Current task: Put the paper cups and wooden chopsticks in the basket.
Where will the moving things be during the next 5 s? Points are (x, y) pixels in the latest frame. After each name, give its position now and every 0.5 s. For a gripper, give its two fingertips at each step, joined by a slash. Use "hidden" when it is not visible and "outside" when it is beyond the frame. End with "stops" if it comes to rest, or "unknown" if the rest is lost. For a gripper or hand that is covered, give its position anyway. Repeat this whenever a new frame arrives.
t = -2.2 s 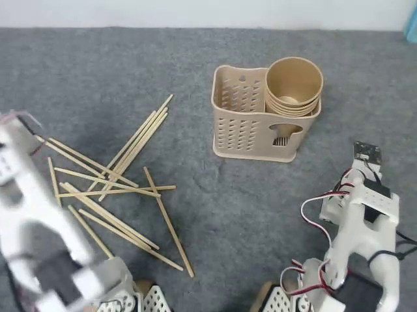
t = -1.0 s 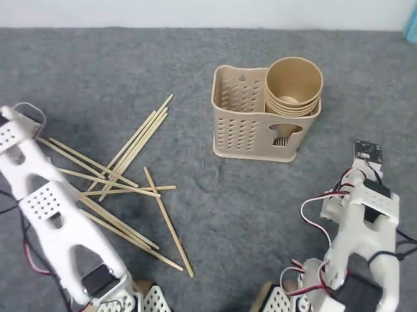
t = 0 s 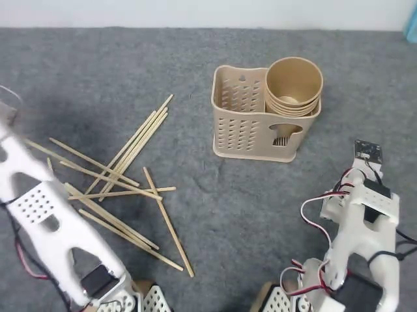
wooden chopstick: (40, 148) (13, 157) (33, 128) (53, 100) (101, 67) (179, 43) (217, 53) (227, 75) (243, 91) (258, 95) (258, 95)
left gripper: (4, 132)/(7, 129) outside outside outside (60, 31)/(69, 30) (143, 0)/(152, 0) (201, 16)/(207, 15) (204, 37)/(214, 36) (177, 45)/(194, 43) (81, 62)/(98, 56) (33, 116)/(48, 110)

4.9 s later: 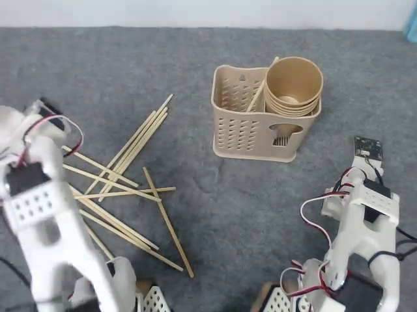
wooden chopstick: (94, 162) (94, 162) (94, 162) (91, 168) (79, 154) (68, 155) (84, 164) (94, 118) (131, 53) (190, 47) (212, 44)
left gripper: (31, 111)/(46, 104) (42, 138)/(55, 133) (48, 144)/(57, 138) (50, 146)/(53, 143) (36, 129)/(40, 127) (23, 125)/(26, 123) (36, 123)/(40, 120) (58, 82)/(62, 80) (100, 16)/(106, 16) (153, 0)/(160, 0) (185, 0)/(191, 0)

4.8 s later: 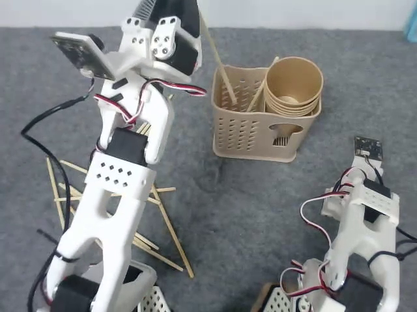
wooden chopstick: (210, 43) (214, 45) (218, 63) (220, 86) hidden (222, 109) stops
wooden chopstick: (134, 156) (134, 156) (134, 156) (134, 156) hidden (134, 156) (134, 156) (134, 156) (134, 156) (137, 153) (141, 151)
wooden chopstick: (121, 151) (121, 151) (121, 151) (121, 151) (121, 151) (121, 151) (121, 151) (121, 151) (120, 151) (113, 150) (106, 149)
wooden chopstick: (134, 150) (134, 150) (134, 150) (134, 150) hidden (134, 150) (134, 150) (134, 150) (133, 151) (126, 152) (120, 154)
wooden chopstick: (110, 182) (110, 182) (110, 182) (110, 182) (110, 182) (110, 182) (110, 182) (110, 182) (109, 182) (105, 182) (101, 182)
left gripper: (182, 0)/(188, 0) (189, 0)/(194, 0) (198, 16)/(203, 16) (199, 47)/(216, 48) (150, 58)/(175, 58) (103, 76)/(115, 73) (126, 109)/(139, 106) (136, 124)/(149, 122) (140, 126)/(149, 126) (124, 123)/(132, 123) (108, 120)/(115, 120)

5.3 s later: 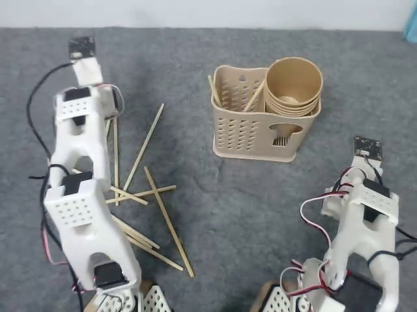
wooden chopstick: (222, 109) (222, 109) (222, 109) (222, 109) (222, 109) (222, 109) (222, 109) (222, 109) (223, 105) (224, 99) (225, 96)
wooden chopstick: hidden (98, 129) (114, 111) (129, 93) (147, 90) (182, 86) (239, 56) (236, 84) (234, 91) (232, 94) (231, 95)
left gripper: (99, 118)/(104, 118) (93, 104)/(96, 104) (110, 98)/(116, 98) (128, 92)/(135, 92) (146, 94)/(157, 93) (185, 87)/(194, 85) (234, 43)/(245, 43) (231, 60)/(251, 64) (193, 68)/(215, 67) (147, 73)/(168, 67) (127, 88)/(146, 82)

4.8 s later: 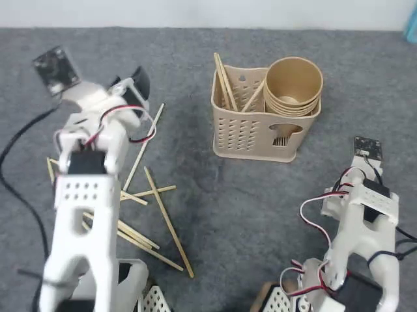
wooden chopstick: (143, 150) (143, 150) (143, 150) (151, 156) (138, 119) (135, 121) (140, 146) (152, 116) (164, 86) (198, 50) (223, 66)
wooden chopstick: (116, 200) (116, 200) (116, 200) (123, 204) (123, 213) stops
left gripper: (119, 76)/(140, 66) (139, 106)/(156, 106) (151, 117)/(162, 118) (147, 110)/(151, 110) (126, 77)/(130, 77) (120, 77)/(124, 77) (123, 98)/(127, 98) (127, 87)/(133, 85) (132, 75)/(139, 73) (166, 32)/(174, 30) (205, 35)/(212, 34)

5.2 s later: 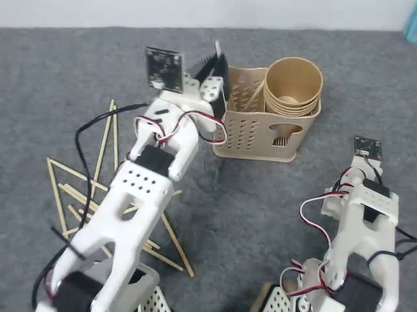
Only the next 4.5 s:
wooden chopstick: (227, 88) (225, 95) stops
left gripper: (217, 53)/(222, 53) (209, 72)/(234, 76) (152, 83)/(197, 84) (67, 118)/(98, 109) (31, 189)/(51, 182) (16, 220)/(32, 213) (15, 224)/(30, 217) (15, 227)/(29, 221) stops
right gripper: (343, 205)/(349, 206) (343, 205)/(349, 206) (343, 205)/(348, 207) (327, 205)/(333, 205) (289, 204)/(296, 201) (248, 197)/(256, 192) (206, 188)/(214, 182) (164, 178)/(172, 171) (146, 178)/(154, 170) (143, 183)/(152, 175)

